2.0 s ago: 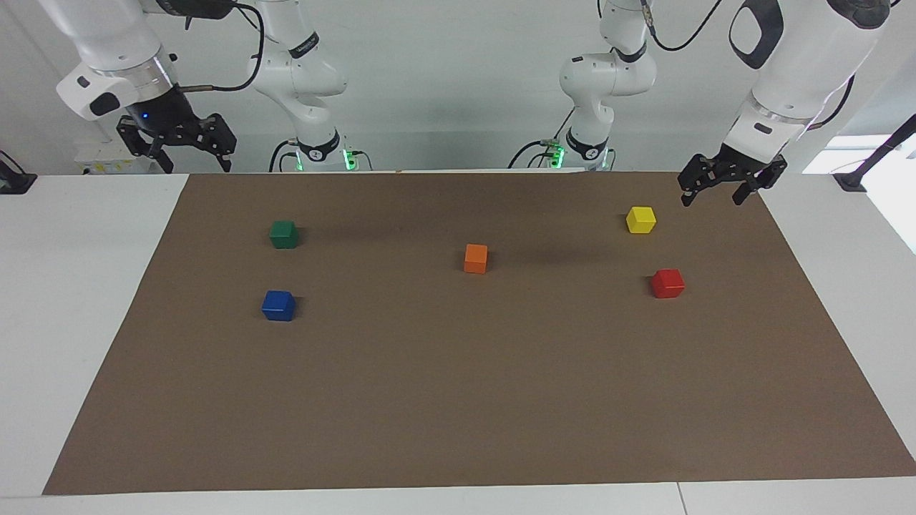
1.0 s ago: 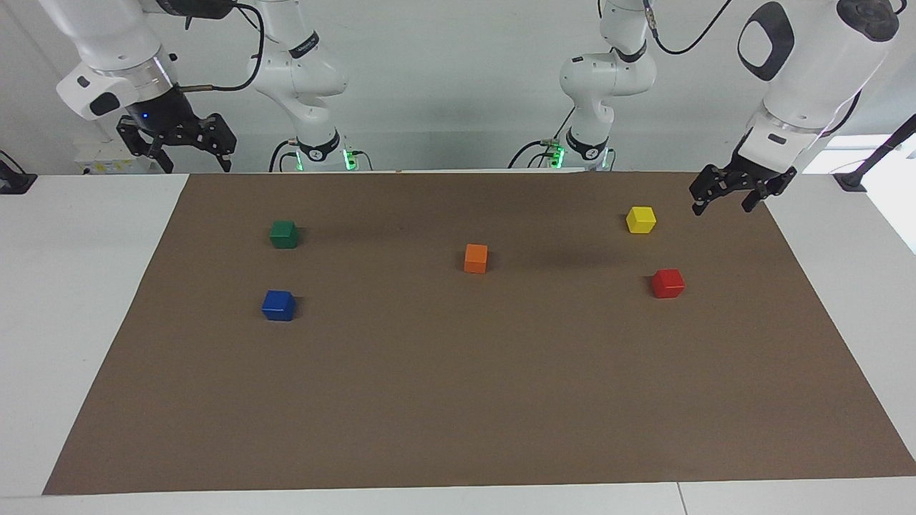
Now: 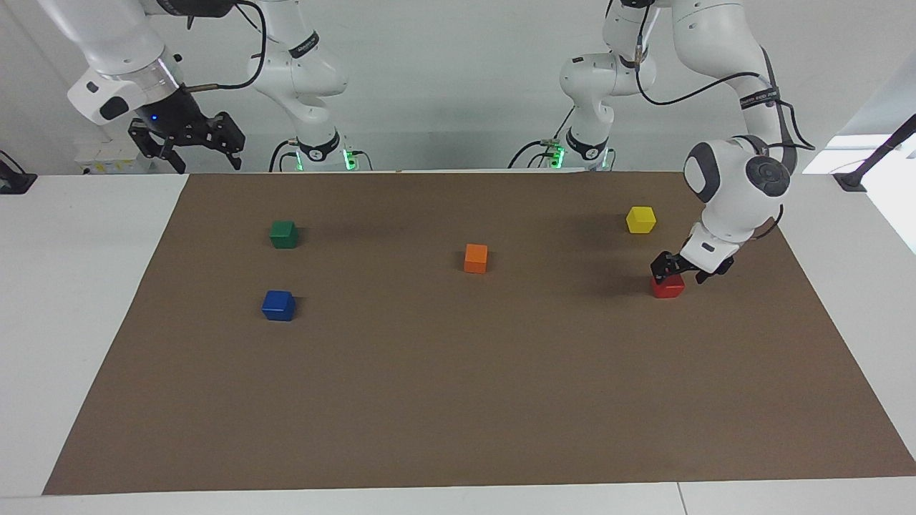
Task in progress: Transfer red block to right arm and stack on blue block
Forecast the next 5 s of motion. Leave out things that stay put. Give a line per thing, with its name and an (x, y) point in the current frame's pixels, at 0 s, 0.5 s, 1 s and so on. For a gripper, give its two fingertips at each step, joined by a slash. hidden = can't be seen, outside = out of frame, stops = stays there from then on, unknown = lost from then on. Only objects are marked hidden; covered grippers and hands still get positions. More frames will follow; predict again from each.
red block: (667, 283) (667, 283) (667, 282) (667, 246) (631, 189) (611, 174) (601, 183) (527, 175) (511, 157) (504, 159) (491, 169)
robot's left gripper: (658, 282)/(696, 280) (654, 285)/(691, 283) (653, 288)/(670, 283) (661, 244)/(670, 231) (617, 193)/(620, 175) (606, 189)/(606, 168) (584, 202)/(579, 178) (520, 196)/(514, 174) (510, 169)/(501, 149) (497, 188)/(484, 169) (491, 189)/(481, 171)
robot's right gripper: (189, 174)/(239, 167) (222, 202)/(264, 189) (269, 227)/(298, 209) (315, 242)/(333, 220) (357, 233)/(365, 208) (410, 226)/(409, 200) (443, 207)/(433, 182) (478, 186)/(458, 164) (482, 201)/(461, 179) (492, 200)/(472, 175) (499, 197)/(481, 172)

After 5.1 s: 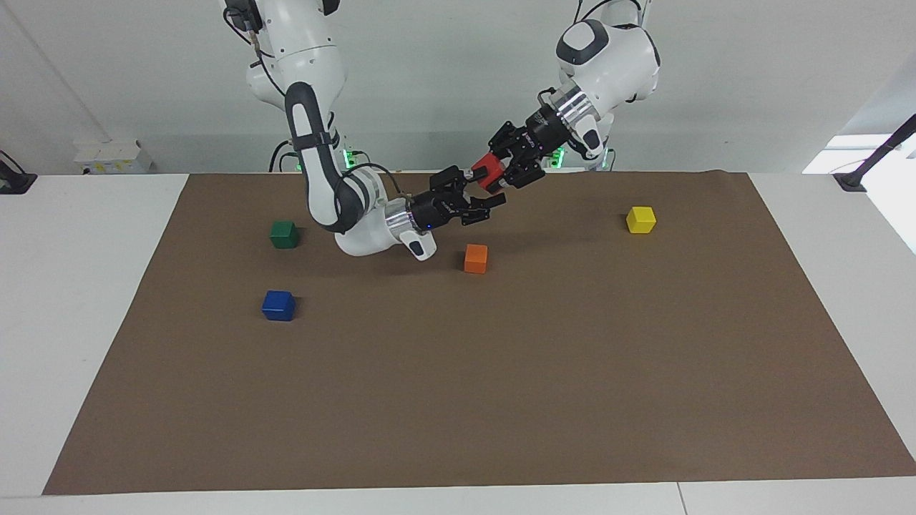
red block: (488, 172) (487, 175) (487, 178) (474, 192) (453, 204) (409, 197) (353, 202) (292, 215) (249, 231) (253, 254) (250, 278)
robot's left gripper: (489, 189)/(479, 171) (487, 196)/(478, 178) (487, 197)/(477, 178) (511, 193)/(496, 161) (606, 196)/(595, 168) (645, 206)/(653, 184) (668, 208)/(697, 191) (685, 224)/(724, 208) (671, 221)/(712, 207) (670, 210)/(712, 198) (675, 209)/(721, 204)
robot's right gripper: (503, 197)/(485, 171) (510, 189)/(499, 173) (510, 190)/(499, 174) (507, 193)/(496, 177) (469, 220)/(464, 202) (419, 206)/(424, 186) (350, 213)/(364, 196) (275, 225)/(298, 213) (235, 247)/(263, 242) (239, 277)/(267, 278) (228, 302)/(257, 303)

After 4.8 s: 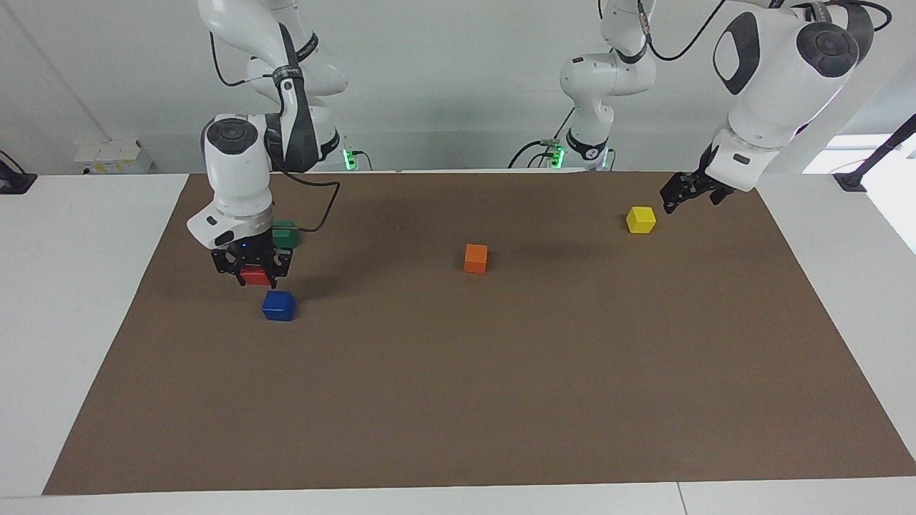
red block: (256, 270) (245, 292) (258, 300) (269, 302) stops
robot's left gripper: (671, 207)/(717, 201) (679, 219)/(726, 215) (678, 226)/(725, 222) (676, 228)/(723, 225) (673, 227)/(720, 223) (675, 223)/(722, 220) stops
robot's right gripper: (236, 294)/(265, 295) (236, 307)/(264, 308) (245, 315)/(272, 315) (259, 316)/(286, 316) (255, 317)/(282, 316) (250, 312)/(292, 312) (245, 302)/(289, 304) (239, 266)/(286, 265) (203, 199)/(255, 197) (167, 181)/(219, 182) (156, 182)/(209, 183)

